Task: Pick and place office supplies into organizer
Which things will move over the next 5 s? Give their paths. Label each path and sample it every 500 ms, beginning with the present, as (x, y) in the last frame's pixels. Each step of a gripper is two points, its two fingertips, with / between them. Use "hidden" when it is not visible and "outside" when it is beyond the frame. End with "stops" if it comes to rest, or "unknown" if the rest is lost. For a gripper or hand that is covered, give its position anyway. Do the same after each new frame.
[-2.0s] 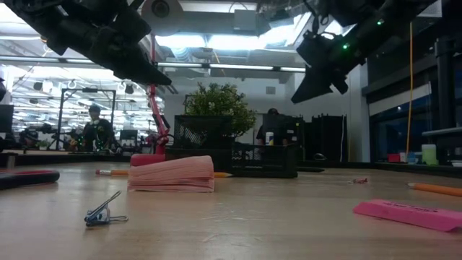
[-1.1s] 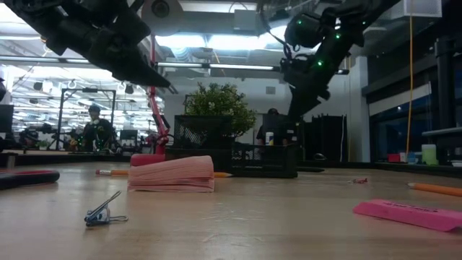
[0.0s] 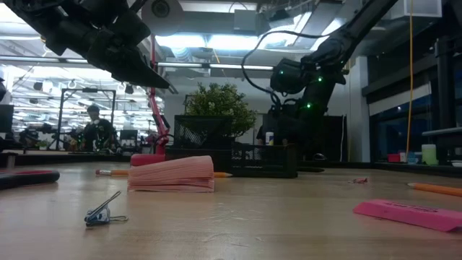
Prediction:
black pen: (295, 169) (295, 169) (295, 169) (295, 169) (295, 169) (298, 160) (302, 139) (295, 111) (276, 85) (256, 62) (251, 54)
robot's right gripper: (287, 162)/(292, 161) (288, 169)/(294, 168) (292, 174)/(297, 173) (295, 175)/(297, 174) (296, 171)/(297, 171) (306, 163)/(306, 163) (303, 142)/(304, 142) (291, 108)/(292, 109) (266, 77)/(267, 77) (252, 55)/(252, 56) (252, 49)/(252, 51)

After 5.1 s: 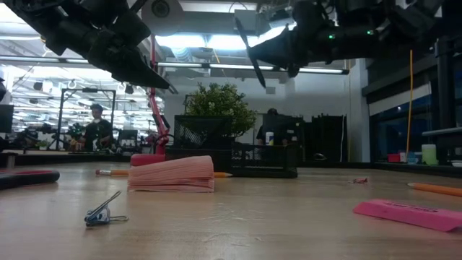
black pen: (250, 52) (218, 51) (201, 56) (199, 62) (197, 76) (198, 91) (199, 105) (201, 143) stops
robot's left gripper: (168, 86)/(168, 86) (168, 86)/(168, 86) (169, 87)/(169, 87) (161, 78)/(161, 78) (161, 77)/(161, 77) (161, 77)/(161, 77) (161, 77)/(161, 77) (161, 77)/(161, 77) (161, 77)/(161, 77) (155, 78)/(155, 78) (149, 75)/(149, 75)
robot's right gripper: (247, 49)/(247, 50) (214, 47)/(214, 48) (198, 54)/(199, 55) (196, 57)/(197, 57) (195, 77)/(195, 78) (196, 87)/(197, 88) (196, 93)/(198, 94) (197, 75)/(201, 77) (205, 59)/(207, 60) (237, 48)/(237, 48) (246, 56)/(246, 56)

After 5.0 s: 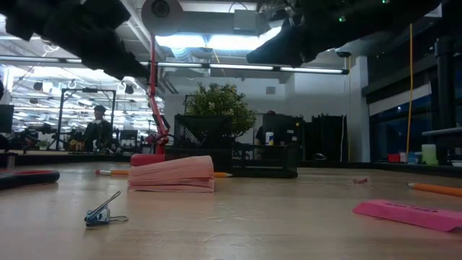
orange pencil: (164, 173) (164, 173) (164, 173) (164, 173) (164, 173) (164, 173) (164, 173) (163, 173) (156, 161) (163, 121) (160, 92)
robot's left gripper: (149, 75)/(149, 75) (154, 92)/(154, 92) (145, 109)/(143, 108) (147, 134)/(142, 133) (149, 159)/(146, 159) (146, 174)/(143, 176) (141, 179)/(138, 182) (136, 181)/(135, 182) (135, 161)/(135, 161) (141, 124)/(141, 124) (137, 95)/(137, 95)
robot's right gripper: (246, 56)/(246, 56) (257, 51)/(257, 51) (287, 50)/(287, 50) (288, 54)/(288, 54) (289, 62)/(289, 62) (289, 63)/(289, 63) (289, 63)/(289, 63) (289, 63)/(289, 63) (290, 66)/(290, 66) stops

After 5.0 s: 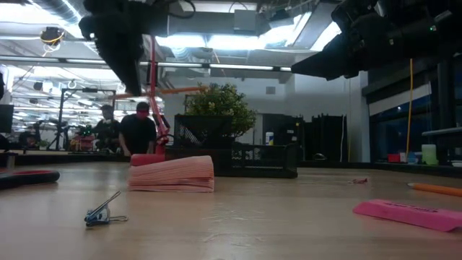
orange pencil: (160, 92) (153, 95) (164, 92) (175, 95) (180, 92) (181, 102) (180, 105) (182, 110) (188, 121) (190, 125) (190, 125)
robot's left gripper: (137, 95)/(137, 95) (128, 93)/(128, 93) (146, 86)/(145, 86) (159, 85)/(159, 85) (163, 80)/(162, 81) (167, 92)/(166, 93) (168, 93)/(167, 94) (170, 92)/(166, 94) (178, 86)/(173, 89) (167, 62)/(166, 63) (153, 58)/(153, 58)
robot's right gripper: (290, 67)/(290, 67) (290, 67)/(290, 67) (290, 68)/(290, 68) (291, 71)/(291, 71) (292, 76)/(292, 76) (292, 75)/(292, 75) (292, 76)/(292, 76) (292, 76)/(292, 76) (292, 77)/(292, 77) stops

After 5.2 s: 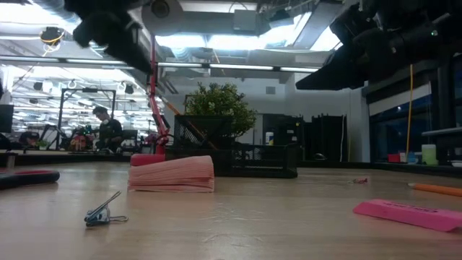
pink binder clip: (359, 181) (359, 181) (359, 181) (359, 181) (359, 181) (359, 181) (359, 181) (359, 181) (359, 181) (357, 180) (347, 173)
robot's left gripper: (152, 74)/(152, 74) (147, 87)/(147, 87) (146, 95)/(146, 95) (150, 92)/(150, 92) stops
robot's right gripper: (295, 84)/(295, 84) (306, 108)/(305, 110) (332, 109)/(328, 113) (364, 128)/(348, 131) (373, 172)/(354, 169) (373, 186)/(351, 181) (373, 186)/(354, 182) (366, 183)/(352, 181) (366, 184)/(353, 181) (361, 182)/(354, 180) (351, 175)/(345, 174)

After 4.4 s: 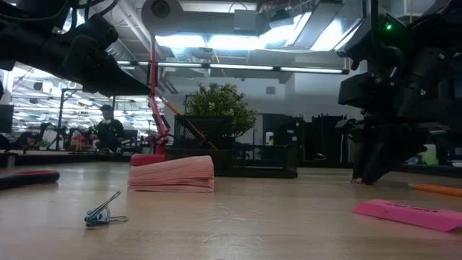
pink binder clip: (359, 181) (349, 174) (330, 156) (284, 105) (247, 97) (226, 111) (217, 126) (207, 140) (207, 142) hidden hidden
robot's right gripper: (362, 182)/(354, 181) (355, 178)/(349, 177) (331, 156)/(326, 156) (283, 99)/(279, 99) (253, 98)/(252, 99) (210, 112)/(211, 113) (206, 126)/(208, 125) (206, 139)/(208, 138) (206, 140)/(207, 139) (204, 149)/(206, 148) (202, 148)/(205, 146)

